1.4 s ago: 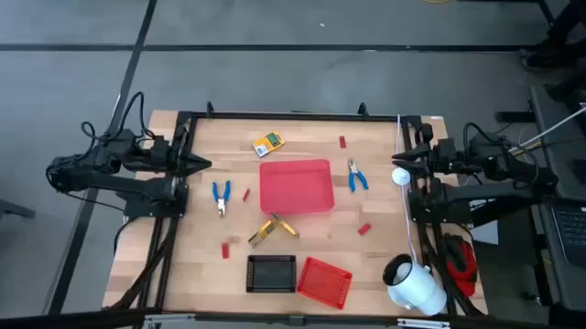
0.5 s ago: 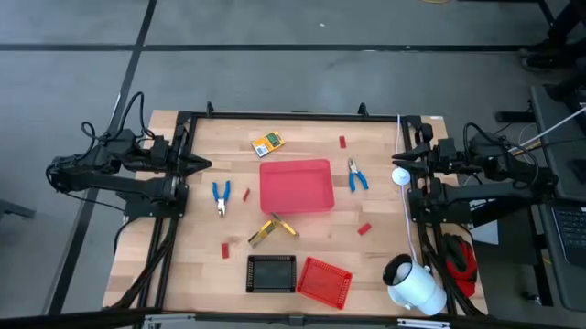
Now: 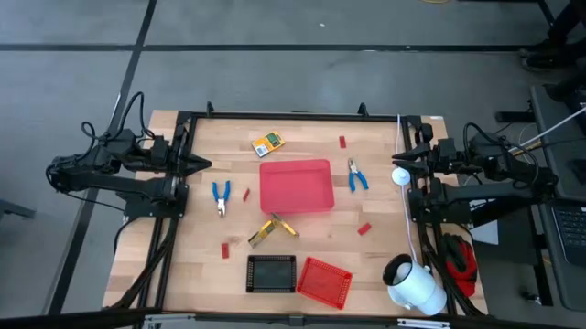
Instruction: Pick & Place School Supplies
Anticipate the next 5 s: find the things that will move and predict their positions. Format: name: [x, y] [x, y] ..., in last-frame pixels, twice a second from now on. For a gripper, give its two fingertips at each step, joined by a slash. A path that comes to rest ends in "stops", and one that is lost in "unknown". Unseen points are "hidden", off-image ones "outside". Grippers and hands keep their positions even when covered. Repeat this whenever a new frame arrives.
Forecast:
robot's left gripper: [213, 164]/[213, 165] [213, 164]/[213, 164] [213, 164]/[213, 164] [203, 178]/[202, 180] [232, 158]/[233, 159] [234, 181]/[234, 182] [259, 236]/[258, 237] [270, 244]/[270, 245] [277, 183]/[277, 185] [285, 202]/[285, 204] [270, 183]/[270, 187]
robot's right gripper: [391, 162]/[391, 158] [391, 162]/[391, 158] [392, 172]/[391, 168] [393, 221]/[389, 217] [399, 231]/[395, 227] [370, 228]/[369, 224] [371, 233]/[368, 229] [374, 231]/[371, 226] [378, 228]/[376, 224] [382, 234]/[380, 230] [382, 232]/[380, 228]

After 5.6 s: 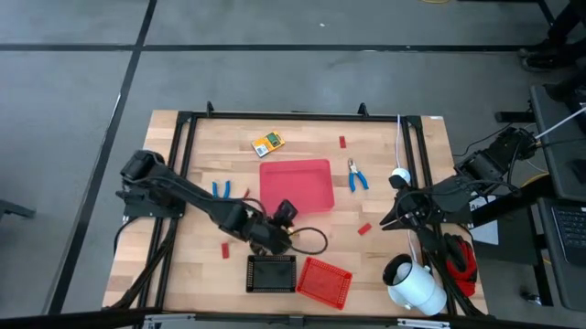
yellow crayon box: [285, 226] hidden hidden hidden hidden hidden [278, 256] [277, 259] [275, 265] [273, 270] [273, 272]
robot's left gripper: [294, 225]/[287, 233] [293, 226]/[286, 233] [295, 223]/[289, 230] [293, 223]/[288, 230] [292, 227]/[291, 228] [296, 221]/[296, 222] [279, 243]/[278, 244] [282, 268]/[282, 269] [278, 272]/[278, 273] [279, 268]/[279, 274] [264, 224]/[266, 235]
robot's right gripper: [382, 231]/[380, 226] [386, 236]/[383, 232] [387, 238]/[385, 234] [388, 239]/[386, 234] [389, 240]/[387, 236] [389, 241]/[387, 236] [388, 240]/[386, 235] [391, 247]/[389, 242] [393, 256]/[391, 251] stops

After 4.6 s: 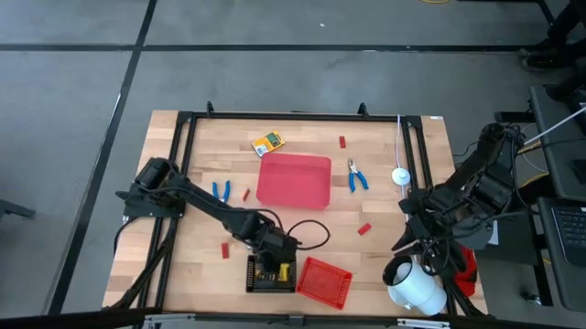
yellow crayon box: [255, 233] [255, 232] [255, 231] [242, 224] hidden hidden hidden [227, 214] stops
robot's left gripper: [278, 266]/[278, 274] [257, 223]/[260, 234] [247, 222]/[251, 232] [229, 211]/[232, 220] [234, 206]/[239, 216] [240, 202]/[243, 209] [239, 201]/[243, 211] [245, 203]/[249, 213] [247, 203]/[251, 213] [243, 200]/[246, 210] [243, 207]/[243, 207]

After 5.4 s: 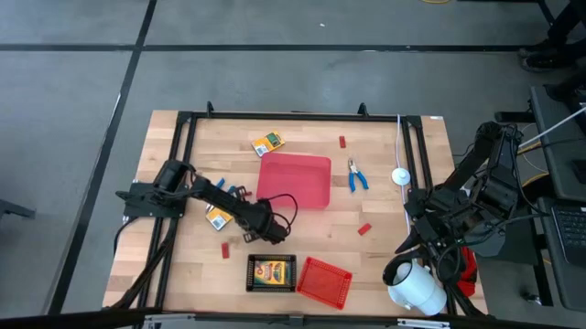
yellow crayon box: [222, 215] [222, 215] [222, 214] [222, 214] [223, 213] [223, 210] [226, 207] [229, 206] [227, 204] [224, 202] [222, 199]
robot's left gripper: [240, 209]/[240, 209] [239, 211]/[240, 213] [235, 204]/[238, 213] [239, 203]/[241, 211] [238, 204]/[238, 205] [239, 203]/[239, 203] [243, 211]/[243, 211] [231, 210]/[235, 219] [221, 202]/[225, 211] [222, 207]/[223, 207] [226, 211]/[227, 213]

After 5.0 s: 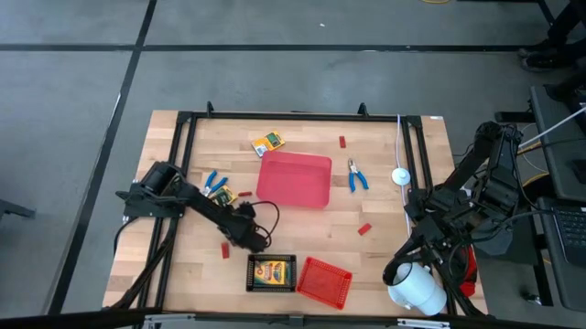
robot's left gripper: [226, 211]/[227, 213] [218, 202]/[221, 208] [211, 198]/[213, 203] [214, 202]/[214, 202] [222, 208]/[222, 208] [203, 196]/[206, 201] [202, 197]/[206, 204] [204, 201]/[208, 208] [206, 207]/[210, 213] [211, 215]/[212, 217] [214, 216]/[214, 216]
robot's right gripper: [397, 263]/[395, 258] [397, 262]/[394, 257] [396, 262]/[394, 257] [396, 261]/[393, 256] [395, 261]/[393, 256] [394, 269]/[392, 264] [399, 274]/[396, 269] [399, 274]/[396, 269] [399, 275]/[396, 270] [398, 277]/[395, 272] [397, 284]/[394, 279]

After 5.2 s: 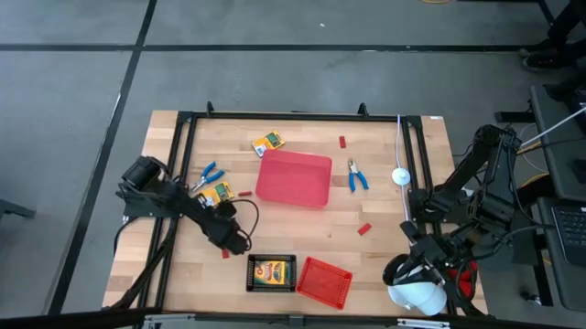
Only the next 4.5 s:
robot's left gripper: [207, 213]/[207, 213] [205, 212]/[205, 212] [208, 208]/[208, 208] [206, 205]/[206, 205] [205, 206]/[205, 206] [210, 213]/[210, 213] [217, 209]/[217, 209] [224, 200]/[224, 200] [224, 198]/[224, 198] [227, 207]/[227, 207]

